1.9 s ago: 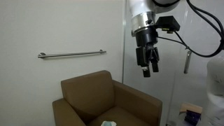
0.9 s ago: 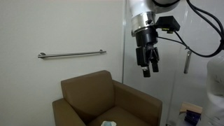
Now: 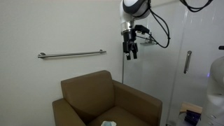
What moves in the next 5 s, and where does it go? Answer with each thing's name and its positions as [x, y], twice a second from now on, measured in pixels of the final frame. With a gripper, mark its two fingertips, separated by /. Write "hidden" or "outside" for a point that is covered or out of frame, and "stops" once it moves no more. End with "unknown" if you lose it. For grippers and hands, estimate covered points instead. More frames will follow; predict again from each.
gripper: [136, 59]/[130, 60] [126, 76]/[122, 78] [123, 87]/[118, 89] [116, 86]/[111, 90] [103, 90]/[97, 96] [105, 107]/[98, 112] [103, 111]/[95, 116] [104, 120]/[96, 125] [111, 124]/outside outside outside

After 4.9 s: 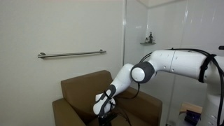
white and teal patterned cloth: hidden hidden hidden hidden [101, 119] [102, 122] [104, 124] [105, 125] hidden hidden hidden
gripper: outside outside outside outside [96, 111]/[95, 111] [96, 114]/[95, 114] outside outside outside outside outside

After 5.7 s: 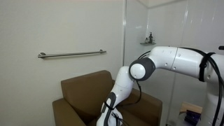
gripper: outside outside outside outside [103, 115]/[103, 115] [102, 116]/[102, 115] [106, 125]/[105, 125] outside outside outside [116, 125]/[115, 124]

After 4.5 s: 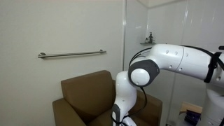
white and teal patterned cloth: hidden hidden [98, 120] [98, 121] [95, 123] [98, 124] [102, 124] [104, 125] [108, 125] [113, 125] [109, 122]
gripper: outside [115, 123]/[115, 123] [102, 107]/[102, 106] [102, 106]/[101, 106] [99, 109]/[98, 109] [101, 115]/[100, 115] [108, 121]/[108, 120] [110, 124]/[109, 124] outside outside [119, 118]/[119, 118]

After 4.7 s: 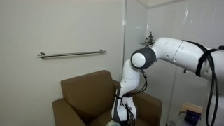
white and teal patterned cloth: [114, 125] [105, 120] [102, 121] [99, 122] [97, 125] [100, 125] [102, 125] [102, 124] [102, 123] hidden hidden
gripper: outside/[123, 125] [112, 111]/[111, 110] [101, 104]/[100, 104] [102, 114]/[102, 114] outside outside outside outside/[109, 125] [104, 112]/[104, 112] [106, 115]/[106, 115] [107, 118]/[106, 117]

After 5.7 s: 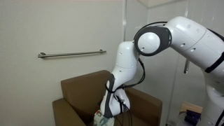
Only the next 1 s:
white and teal patterned cloth: [104, 120] [108, 122] [108, 121]
gripper: [110, 112]/[108, 110] [115, 117]/[109, 111] [118, 121]/[110, 113]

